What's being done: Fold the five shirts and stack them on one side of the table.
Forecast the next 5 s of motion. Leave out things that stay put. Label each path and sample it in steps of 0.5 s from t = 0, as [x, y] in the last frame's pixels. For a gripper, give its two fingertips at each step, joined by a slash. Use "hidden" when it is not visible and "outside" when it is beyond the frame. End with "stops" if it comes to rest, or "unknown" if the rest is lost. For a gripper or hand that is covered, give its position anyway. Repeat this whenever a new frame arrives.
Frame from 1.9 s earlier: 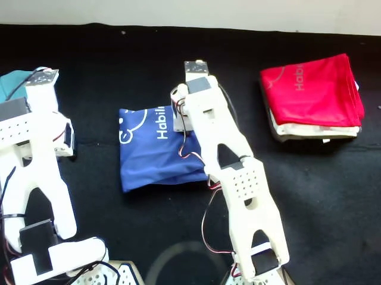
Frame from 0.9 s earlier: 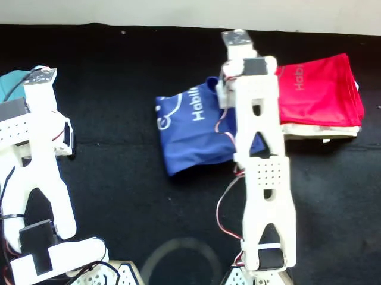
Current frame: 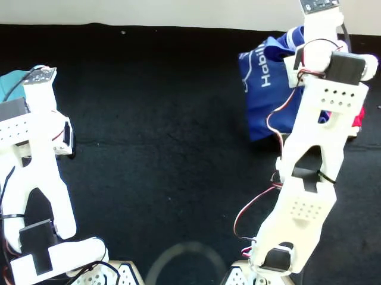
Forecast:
blue shirt with white print: [286, 83] [297, 77] [310, 84] [310, 87] [311, 88] [314, 88] [313, 88] [311, 88] [313, 90] stops
right gripper: [302, 53]/[307, 53] [313, 46]/[318, 46] [334, 55]/[339, 56] [336, 63]/[342, 64] [338, 69]/[345, 71] [338, 64]/[352, 71] [333, 66]/[350, 75] [329, 68]/[348, 78] [329, 76]/[347, 86] [329, 83]/[346, 94] [330, 83]/[347, 95]

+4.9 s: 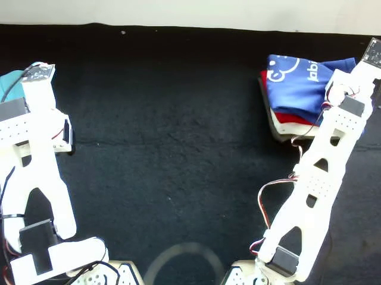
right gripper: [329, 89]/[345, 101] [335, 61]/[353, 74] [326, 80]/[344, 91] [329, 78]/[347, 89] [333, 77]/[350, 87] [337, 80]/[354, 90] [347, 102]/[362, 110] [353, 110]/[365, 116] [349, 112]/[361, 119] [348, 112]/[361, 119] [352, 108]/[364, 115]

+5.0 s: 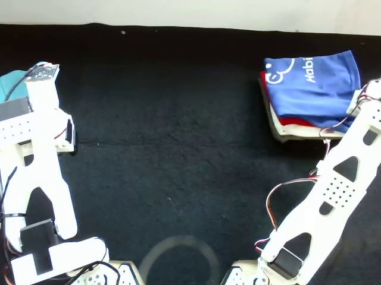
turquoise shirt: [18, 107] [18, 107] [18, 107] [18, 107] [18, 107] [18, 107] [18, 107] [18, 107] [24, 106] [52, 106] [125, 105]
left gripper: [74, 153]/[70, 152] [70, 146]/[66, 145] outside outside outside outside outside outside [19, 55]/[15, 57] [64, 58]/[60, 59] [140, 52]/[136, 53]
right gripper: [352, 108]/[364, 115] [358, 95]/[371, 102] [339, 70]/[352, 74] [271, 106]/[285, 104] [255, 116]/[269, 113] [252, 119]/[266, 116] [249, 129]/[263, 126] [246, 135]/[260, 131] [245, 154]/[258, 151] [252, 160]/[264, 157] [256, 170]/[269, 168]

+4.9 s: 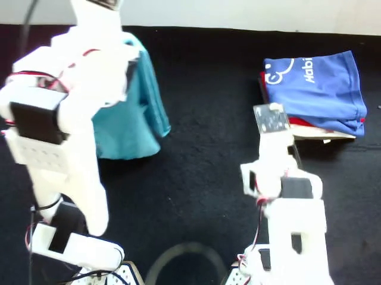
turquoise shirt: [116, 105] [163, 105] [142, 125] [131, 138] [129, 140] [128, 140] [134, 137] [159, 119] [171, 111] [167, 129] [161, 162]
left gripper: [131, 52]/[127, 53] [174, 52]/[171, 50] [120, 60]/[117, 61] [53, 113]/[52, 117] [38, 133]/[37, 137] [37, 140]/[36, 144] [44, 136]/[43, 141] [77, 119]/[76, 123] [74, 94]/[73, 99] [86, 151]/[84, 156] [93, 186]/[90, 191]
right gripper: [256, 167]/[269, 165] [256, 183]/[269, 181] [231, 182]/[243, 177] [192, 158]/[205, 149] [174, 144]/[185, 137] [167, 134]/[175, 130] [184, 119]/[188, 116] [227, 74]/[232, 72] [245, 60]/[250, 59] [229, 93]/[233, 91] [222, 170]/[227, 167]

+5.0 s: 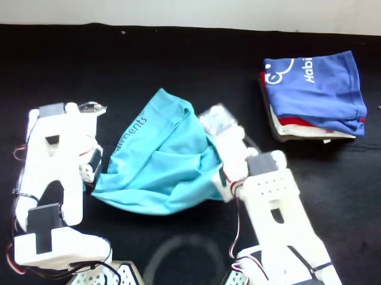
turquoise shirt: [161, 162] [163, 164] [164, 166] [165, 168] [160, 168] [144, 166] [135, 166] [131, 166] stops
left gripper: [93, 186]/[90, 191] [106, 186]/[100, 184] [118, 187]/[110, 178] [128, 187]/[121, 177] [110, 175]/[107, 171] [63, 156]/[59, 154] [43, 162]/[33, 166] [36, 175]/[21, 183] [38, 191]/[23, 194] [39, 208]/[25, 206] [45, 214]/[33, 208]
right gripper: [222, 170]/[227, 167] [222, 167]/[228, 164] [221, 165]/[229, 161] [221, 163]/[230, 159] [221, 163]/[230, 159] [220, 164]/[230, 160] [220, 164]/[230, 160] [220, 164]/[230, 159] [219, 164]/[229, 158] [218, 163]/[229, 158] [207, 169]/[220, 161]

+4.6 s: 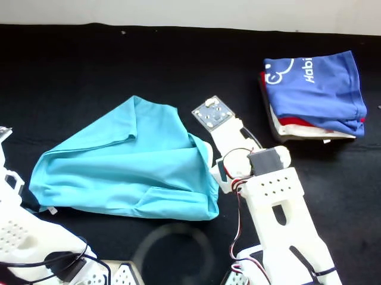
turquoise shirt: [130, 167] [131, 167] [131, 167] [129, 167] [127, 168] [128, 161] [137, 146] [137, 146] [140, 151] [143, 155] [145, 159]
left gripper: [39, 211]/[25, 208] [46, 214]/[35, 208] [46, 213]/[40, 210] [38, 207]/[34, 205] [31, 201]/[28, 201] [35, 198]/[31, 198] [49, 183]/[45, 182] [49, 175]/[45, 175] stops
right gripper: [218, 163]/[229, 157] [205, 170]/[218, 162] [202, 171]/[217, 162] [185, 181]/[198, 171] [167, 192]/[179, 181] [179, 166]/[183, 162] [191, 117]/[197, 114] [182, 119]/[192, 113] [178, 154]/[188, 146] [174, 189]/[184, 179] [171, 217]/[181, 205]

